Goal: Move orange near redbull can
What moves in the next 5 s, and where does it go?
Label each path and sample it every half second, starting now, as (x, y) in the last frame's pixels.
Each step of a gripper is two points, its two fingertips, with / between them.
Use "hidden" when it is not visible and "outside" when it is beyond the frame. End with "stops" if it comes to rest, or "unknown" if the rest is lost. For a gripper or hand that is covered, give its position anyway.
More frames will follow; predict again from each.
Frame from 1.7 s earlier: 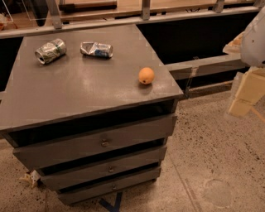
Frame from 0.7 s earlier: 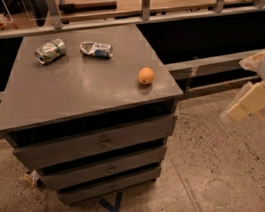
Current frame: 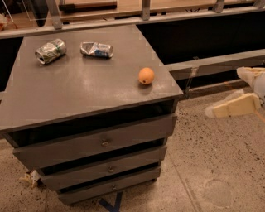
robot gripper: (207, 113)/(238, 70) (198, 107)/(229, 66) (189, 102)/(221, 61) (180, 99)/(210, 59) (170, 96)/(198, 57) (163, 94)/(188, 58) (155, 93)/(178, 58) (147, 92)/(169, 58) (140, 90)/(161, 57) (137, 87)/(156, 59) (136, 84)/(151, 62)

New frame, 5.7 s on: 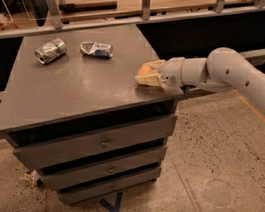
orange: (145, 74) (142, 69) (138, 63) (133, 57) (125, 55) (118, 54) (114, 57) (112, 59) stops
robot gripper: (136, 78)/(144, 65) (132, 72)/(140, 60) (128, 66)/(137, 54) (123, 60)/(133, 49) (116, 57)/(126, 46) (109, 57)/(119, 46) (105, 59)/(115, 48) (103, 61)/(113, 50) (103, 60)/(113, 49) (104, 59)/(114, 48) (101, 64)/(121, 46)

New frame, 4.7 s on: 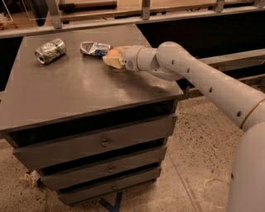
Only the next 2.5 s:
robot gripper: (104, 59)/(114, 48) (100, 66)/(124, 44) (100, 68)/(129, 42) (107, 69)/(135, 41) (120, 68)/(148, 39) (130, 67)/(158, 38)

